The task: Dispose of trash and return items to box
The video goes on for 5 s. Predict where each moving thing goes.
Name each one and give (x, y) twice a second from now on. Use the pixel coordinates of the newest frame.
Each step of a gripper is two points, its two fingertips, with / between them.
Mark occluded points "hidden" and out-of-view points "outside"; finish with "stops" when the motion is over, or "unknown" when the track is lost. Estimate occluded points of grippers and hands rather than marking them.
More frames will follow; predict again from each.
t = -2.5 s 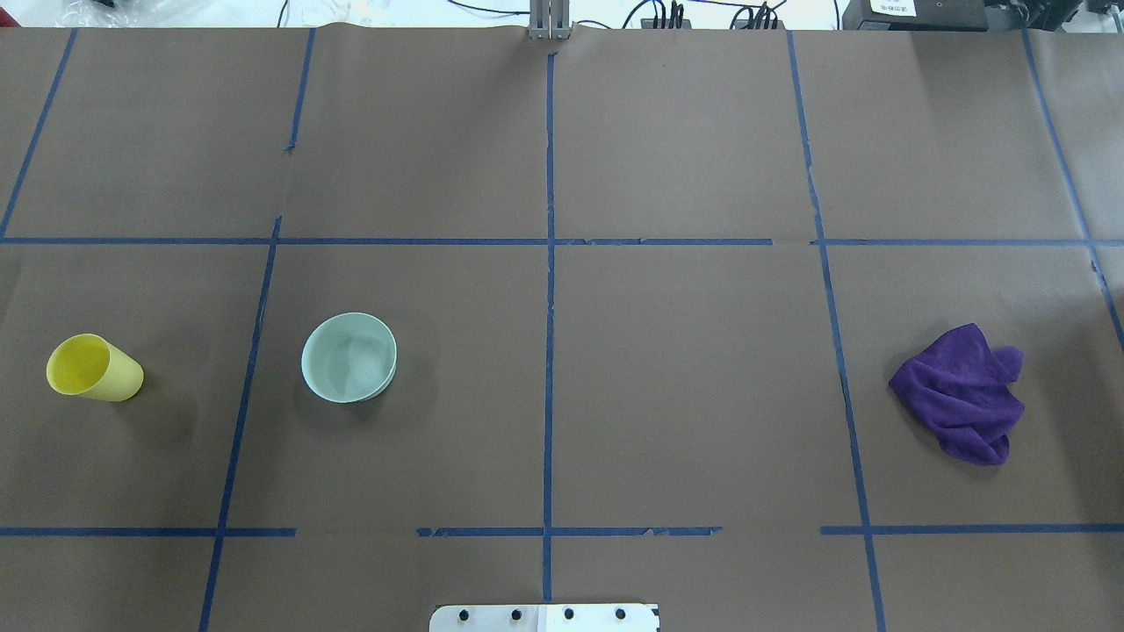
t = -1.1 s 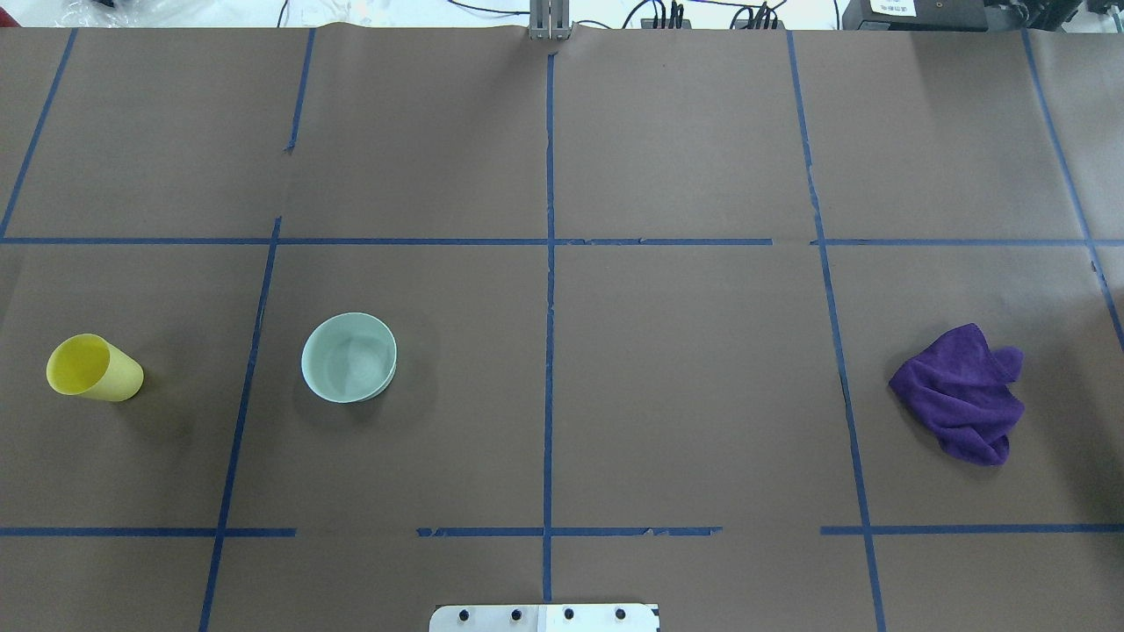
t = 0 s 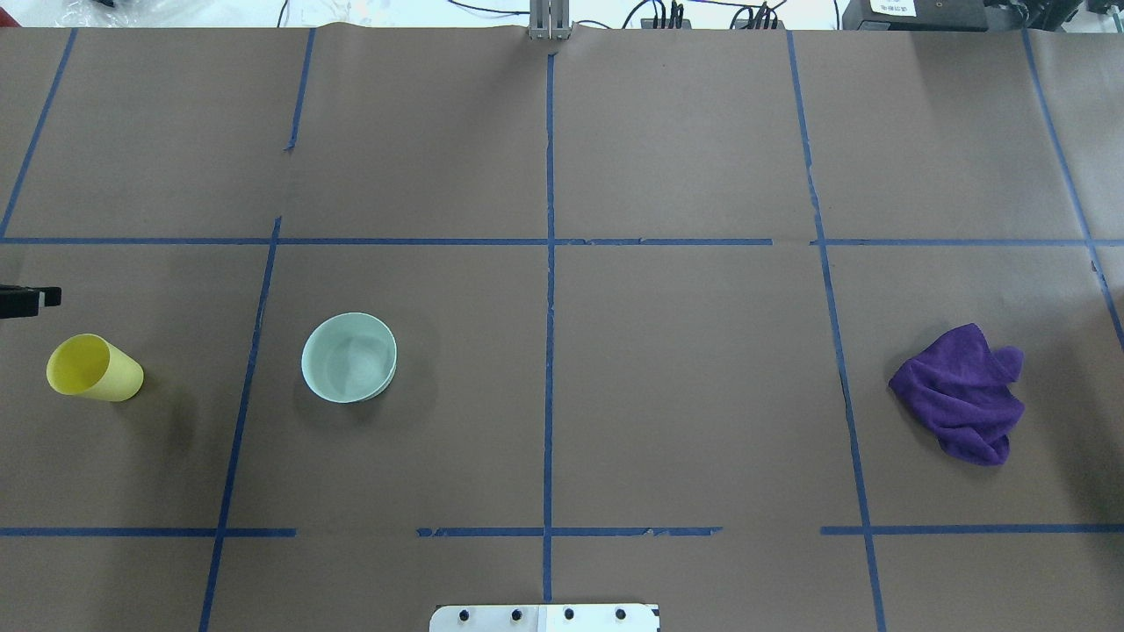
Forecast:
yellow cup: (95, 369) (95, 369) (95, 368) (97, 365) (30, 360) hidden hidden hidden hidden hidden hidden
left gripper: (60, 297)/(37, 302) (89, 337)/(71, 342) (78, 358)/(61, 365) (65, 356)/(53, 360) outside outside outside outside outside outside outside

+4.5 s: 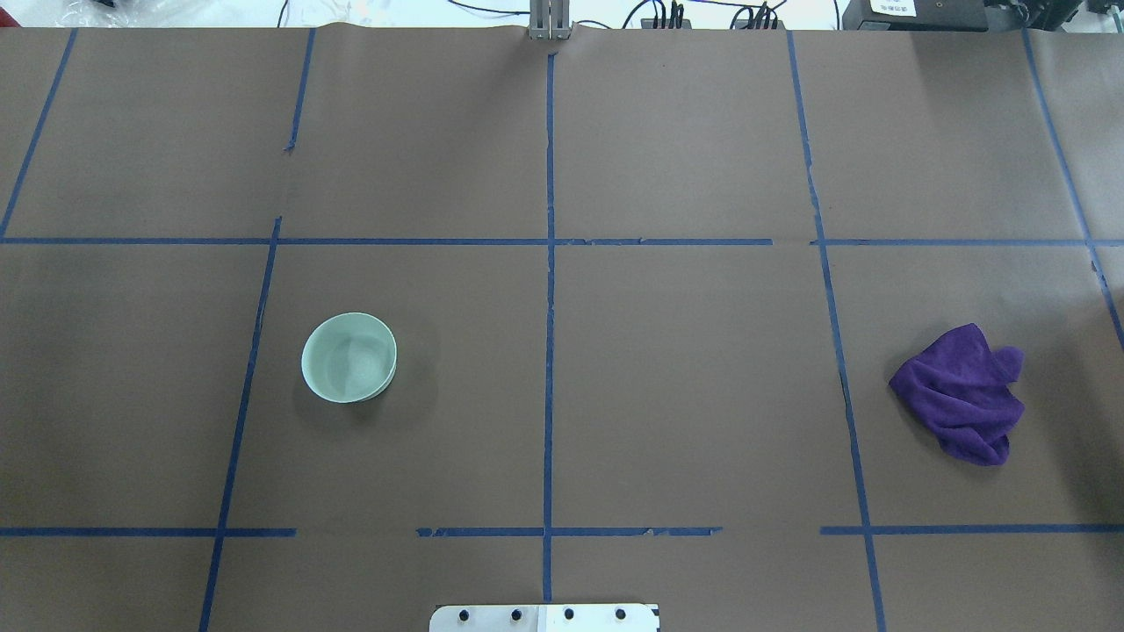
right gripper: outside outside outside outside (1056, 310)/(1077, 310) (997, 336)/(1022, 335) (939, 363)/(966, 360) (893, 387)/(923, 382) (905, 404)/(937, 387) (911, 413)/(941, 391) (915, 412)/(936, 397)

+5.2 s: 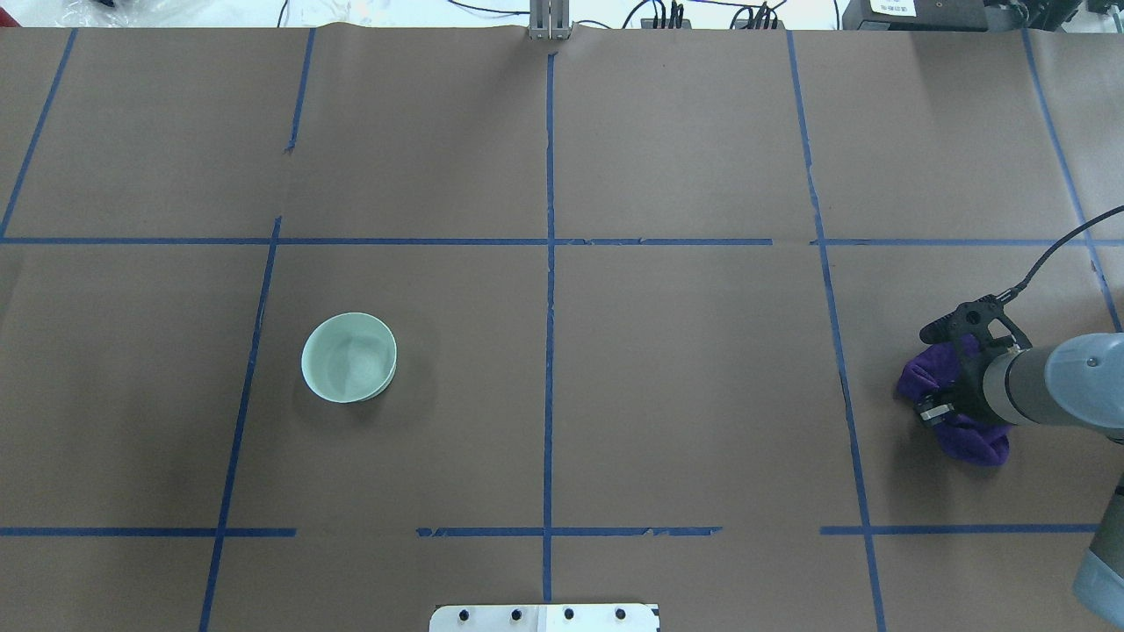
purple cloth: (961, 397) (988, 362) (1108, 300) hidden hidden hidden hidden hidden hidden hidden hidden
left gripper: outside outside outside outside outside outside (75, 149)/(59, 145) (161, 167)/(143, 161) (267, 231)/(250, 226) (293, 276)/(278, 275) (319, 320)/(307, 324)
right gripper: (919, 411)/(933, 400) (959, 376)/(968, 367) outside outside outside outside outside outside outside outside outside

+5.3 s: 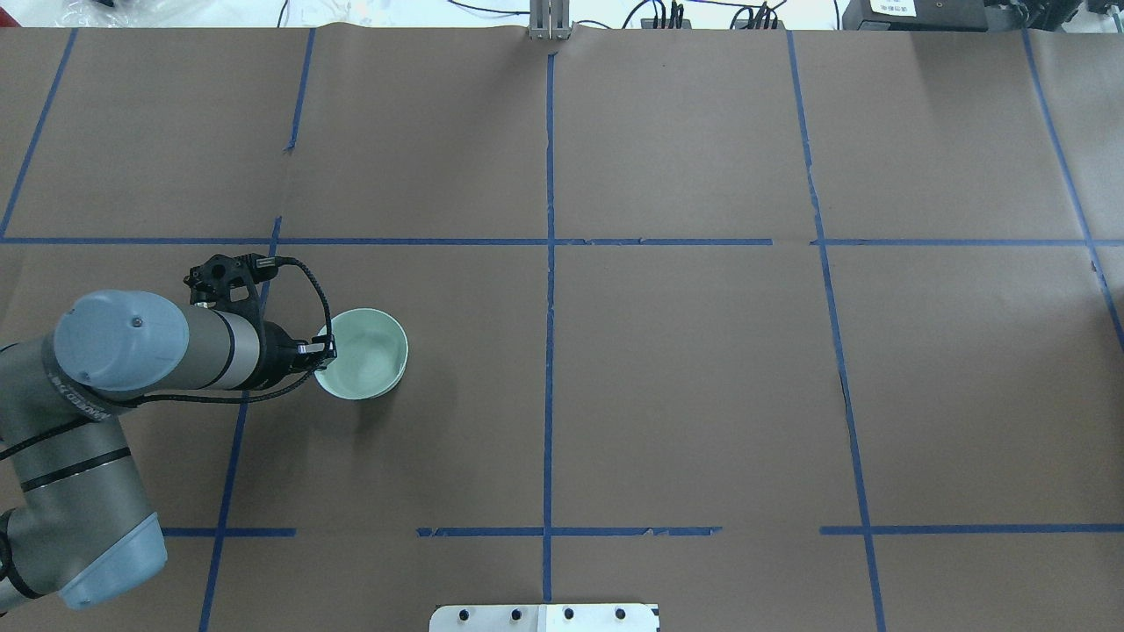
pale green bowl: (360, 353) (257, 272) hidden hidden hidden hidden hidden hidden hidden hidden hidden
left gripper: (335, 349)/(325, 356) (221, 268)/(210, 272) outside outside outside outside outside outside outside outside outside

